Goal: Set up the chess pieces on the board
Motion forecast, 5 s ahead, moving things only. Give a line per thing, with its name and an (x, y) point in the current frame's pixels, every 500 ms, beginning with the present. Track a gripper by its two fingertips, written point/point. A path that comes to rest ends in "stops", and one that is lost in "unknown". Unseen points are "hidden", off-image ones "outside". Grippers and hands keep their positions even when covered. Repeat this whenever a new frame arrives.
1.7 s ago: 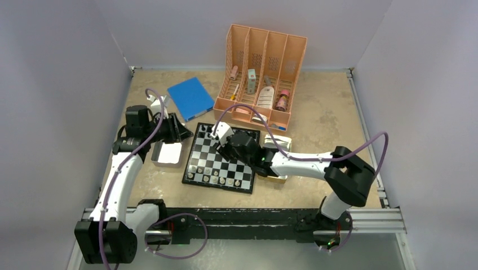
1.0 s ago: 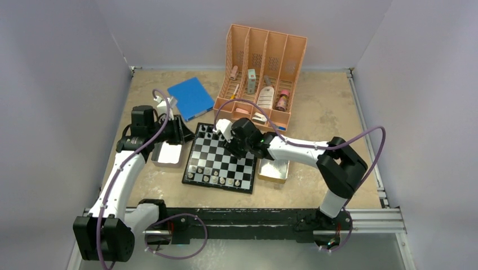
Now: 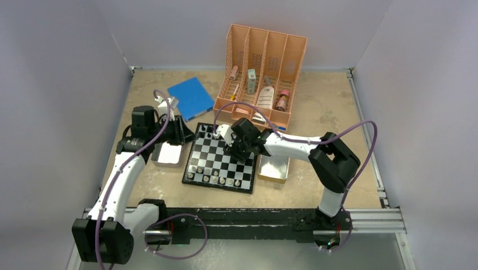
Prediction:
white chess piece: hidden hidden hidden hidden (221, 142) (220, 144) (220, 145) (218, 148) (207, 158) hidden hidden
robot's left gripper: (194, 136)/(198, 136) (195, 137)/(198, 137) (195, 137)/(198, 137) (197, 137)/(200, 138) (208, 142)/(211, 142) (216, 142)/(218, 142) (219, 143)/(220, 143) (218, 145)/(218, 144) (202, 155)/(203, 155) (201, 172)/(202, 172) (199, 174)/(200, 174)
robot's right gripper: (236, 159)/(239, 151) (237, 157)/(240, 151) (238, 156)/(240, 152) (235, 148)/(237, 145) (223, 143)/(225, 140) (219, 145)/(220, 142) (219, 147)/(220, 144) (218, 149)/(221, 142) (227, 157)/(236, 136) (235, 155)/(246, 134) (236, 156)/(247, 135)

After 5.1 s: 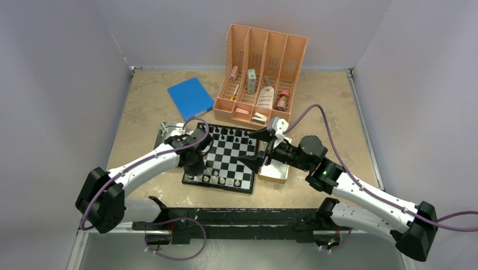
robot's left gripper: (199, 174)/(200, 174) (199, 173)/(200, 173) (199, 174)/(200, 174) (198, 175)/(199, 174) (200, 173)/(205, 172) (203, 147)/(207, 147) (199, 169)/(203, 169) (201, 170)/(204, 170) (199, 172)/(201, 172) (198, 175)/(199, 174) (199, 168)/(203, 167)

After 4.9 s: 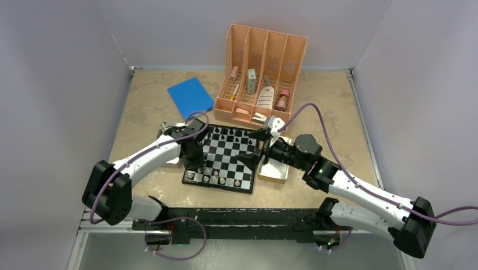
robot's left gripper: (198, 171)/(202, 170) (187, 140)/(190, 139) (168, 129)/(172, 129) (165, 131)/(169, 131) (162, 130)/(167, 131) (163, 132)/(167, 132) (168, 133)/(171, 133) (177, 138)/(180, 138) (177, 138)/(178, 138) (178, 131)/(180, 131) (196, 132)/(197, 133)
robot's right gripper: (235, 155)/(247, 134) (235, 155)/(247, 134) (236, 156)/(247, 135) (237, 155)/(249, 134) (238, 155)/(249, 134) (238, 156)/(249, 135) (239, 156)/(250, 135) (239, 156)/(250, 134) (238, 155)/(250, 134) (239, 148)/(254, 131) (233, 145)/(245, 124)

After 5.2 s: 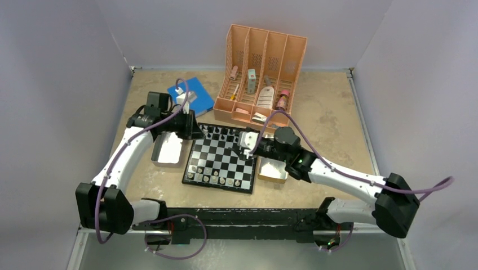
white chess piece: (205, 137) (216, 144) (217, 146) (218, 146) (218, 145) (218, 146) (218, 147) (220, 151) (219, 143) stops
robot's left gripper: (205, 136)/(206, 136) (217, 147)/(217, 147) (218, 150)/(218, 150) (218, 151)/(219, 151) (219, 149)/(220, 150) (219, 150)/(220, 150) (218, 150)/(219, 151) (216, 134)/(217, 135) (218, 130)/(220, 132) stops
robot's right gripper: (229, 147)/(232, 132) (221, 146)/(220, 136) (219, 147)/(217, 139) (218, 145)/(217, 144) (221, 150)/(219, 142) (219, 150)/(216, 142) (218, 146)/(217, 144) (221, 151)/(222, 149) (219, 140)/(221, 139) stops

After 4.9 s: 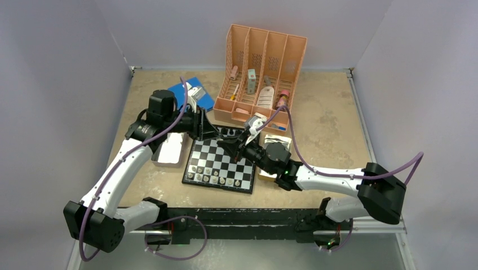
robot's left gripper: (219, 133)/(222, 135) (220, 136)/(222, 138) (221, 137)/(221, 138) (232, 145)/(233, 146) (252, 173)/(253, 174) (251, 177)/(251, 178) (248, 183)/(248, 183) stops
robot's right gripper: (218, 140)/(220, 139) (219, 140)/(220, 139) (217, 143)/(227, 135) (245, 138)/(262, 126) (307, 123)/(320, 119) (303, 124)/(318, 121) (301, 124)/(317, 121) (301, 124)/(317, 121) (301, 124)/(316, 122) (298, 125)/(315, 122) (295, 126)/(312, 122)

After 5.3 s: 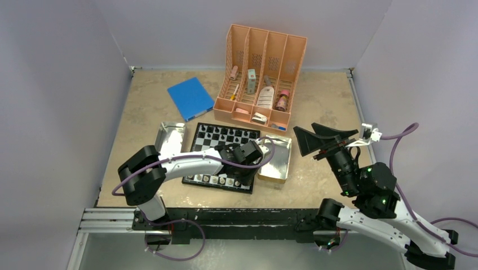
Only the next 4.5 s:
silver metal tray: (170, 145) (170, 145) (170, 145) (170, 145) (170, 145) (170, 145) (170, 145) (169, 144) (160, 142) (150, 142)
robot's left gripper: (247, 182)/(250, 184) (249, 177)/(253, 180) (228, 144)/(233, 145) (190, 126)/(193, 124) (169, 153)/(171, 149) (163, 159)/(164, 156) (163, 163)/(164, 160) (158, 164)/(159, 163) (149, 161)/(149, 161) (136, 160)/(136, 160)
robot's right gripper: (294, 126)/(311, 122) (289, 128)/(306, 123) (275, 130)/(292, 124) (262, 134)/(280, 125) (260, 137)/(278, 127) (258, 138)/(276, 128) (255, 138)/(274, 128) stops

